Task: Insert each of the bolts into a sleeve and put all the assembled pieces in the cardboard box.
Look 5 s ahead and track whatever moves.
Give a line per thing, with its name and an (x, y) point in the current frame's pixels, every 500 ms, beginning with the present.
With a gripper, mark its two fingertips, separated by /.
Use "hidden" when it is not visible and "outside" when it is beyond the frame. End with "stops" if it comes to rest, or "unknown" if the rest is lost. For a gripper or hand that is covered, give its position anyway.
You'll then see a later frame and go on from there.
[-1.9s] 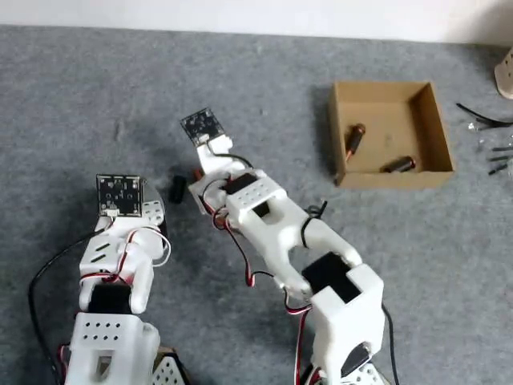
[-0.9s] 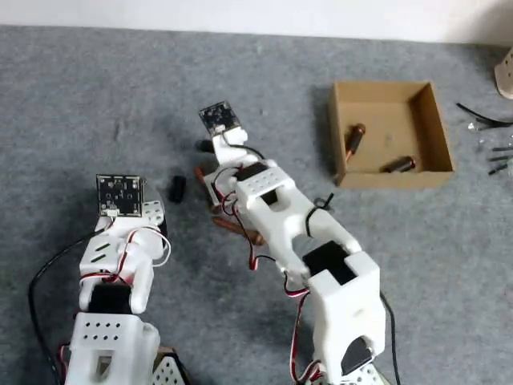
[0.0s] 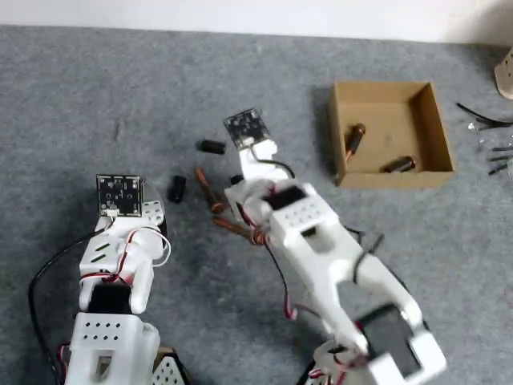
black sleeve: (240, 184) (277, 198) (302, 206) stops
copper bolt: (209, 191) (209, 191) (209, 191) (209, 191) hidden hidden hidden hidden hidden (127, 196) (118, 201)
left gripper: (139, 183)/(146, 181) (153, 179)/(164, 177) (173, 179)/(189, 176) (194, 185)/(212, 182) (200, 193)/(217, 189) (196, 194)/(209, 193) (192, 195)/(202, 196) (166, 199)/(173, 203) (107, 208)/(111, 217) (115, 195)/(119, 205) (100, 188)/(125, 192)
right gripper: (236, 189)/(247, 184) (271, 202)/(285, 198) (294, 210)/(310, 206) stops

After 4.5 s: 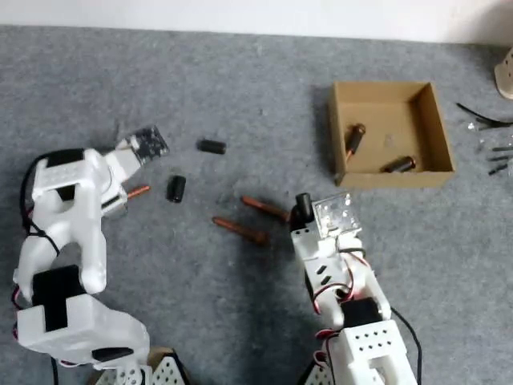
black sleeve: (305, 206) (305, 206) (305, 206) (305, 206) (305, 206) (305, 206) (303, 206) (301, 200) (292, 198) (278, 203) (267, 207)
copper bolt: (127, 196) (118, 201) (124, 198) (127, 197) (127, 198) (129, 210) (132, 166) (143, 145) (166, 153) (191, 162) (214, 172)
left gripper: (115, 195)/(119, 205) (100, 188)/(125, 192) (100, 203)/(116, 191) (102, 212)/(109, 191) (108, 213)/(107, 192) (112, 210)/(116, 201) (120, 162)/(127, 154) (134, 139)/(143, 132) (158, 146)/(167, 140) (182, 155)/(193, 150) (204, 165)/(215, 159)
right gripper: (297, 209)/(313, 205) (297, 209)/(313, 205) (297, 209)/(313, 205) (297, 209)/(313, 205) (297, 209)/(313, 205) (297, 209)/(313, 205) (294, 208)/(311, 203) (293, 201)/(309, 196) (284, 199)/(299, 192) (269, 205)/(284, 196) (258, 209)/(273, 199)

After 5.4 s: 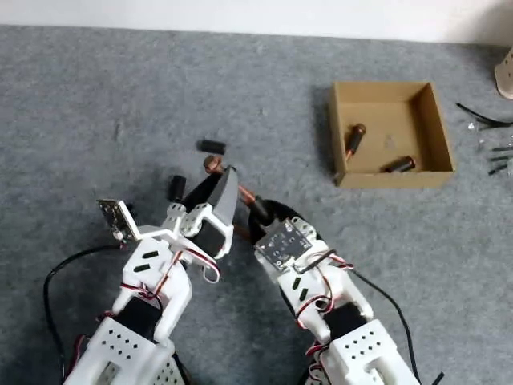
black sleeve: (261, 210) (261, 210) (259, 211) (257, 212) (257, 211) (257, 211) (254, 213) (252, 216) (253, 220) (256, 219) (261, 215)
copper bolt: (231, 182) (228, 184) (227, 184) (225, 184) (223, 184) (221, 184) (224, 188) (229, 194) (238, 205) (250, 215) (261, 216)
left gripper: (220, 174)/(232, 167) (217, 176)/(228, 169) (215, 177)/(226, 170) (213, 177)/(225, 170) (211, 177)/(222, 170) (209, 177)/(220, 171) (213, 180)/(224, 174) (219, 186)/(230, 179) (227, 197)/(238, 190) (225, 198)/(245, 192) (195, 184)/(223, 176)
right gripper: (252, 213)/(266, 202) (252, 213)/(266, 202) (251, 214)/(264, 203) (249, 215)/(263, 204) (249, 215)/(263, 203) (249, 214)/(263, 203) (246, 216)/(260, 205) (244, 219)/(257, 206) (244, 220)/(258, 208) (246, 219)/(260, 207) (251, 214)/(265, 203)

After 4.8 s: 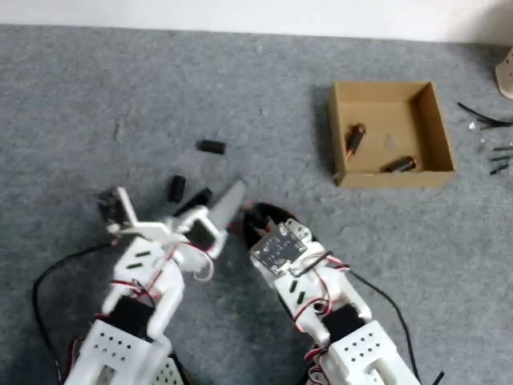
black sleeve: (257, 218) (267, 211) (290, 202) (323, 183) hidden hidden (386, 152) stops
copper bolt: (256, 218) (269, 212) (291, 204) (324, 184) (365, 164) (381, 157) stops
left gripper: (208, 190)/(242, 182) (175, 175)/(195, 167) (167, 181)/(178, 178) (169, 189)/(177, 188) stops
right gripper: (247, 216)/(261, 205) (258, 210)/(273, 200) (280, 201)/(296, 192) (314, 183)/(330, 178) (363, 156)/(377, 159) (381, 147)/(398, 156) (380, 138)/(400, 148) (350, 182)/(373, 189) (340, 213)/(363, 216) (336, 236)/(360, 237) (334, 260)/(355, 261)

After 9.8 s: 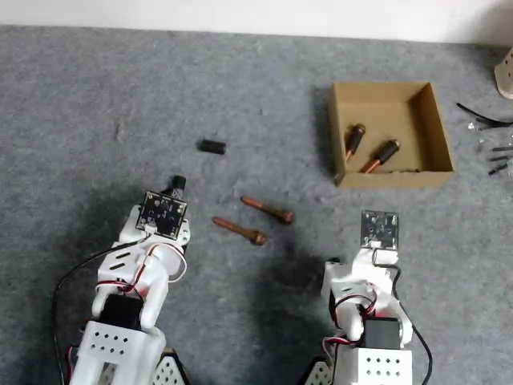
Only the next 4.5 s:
left gripper: (171, 189)/(179, 189) (171, 189)/(179, 189) (171, 189)/(179, 189) (171, 189)/(179, 189) (171, 189)/(179, 189) (165, 189)/(173, 189) (158, 181)/(166, 182) (159, 163)/(169, 167) (160, 146)/(172, 151) (189, 139)/(196, 153)
right gripper: (334, 260)/(355, 261) (334, 260)/(355, 261) (334, 260)/(355, 261) (334, 259)/(355, 261) (329, 238)/(350, 238) (319, 210)/(341, 207) (296, 197)/(316, 194) (299, 200)/(319, 196) (302, 202)/(322, 199) (303, 201)/(322, 198)

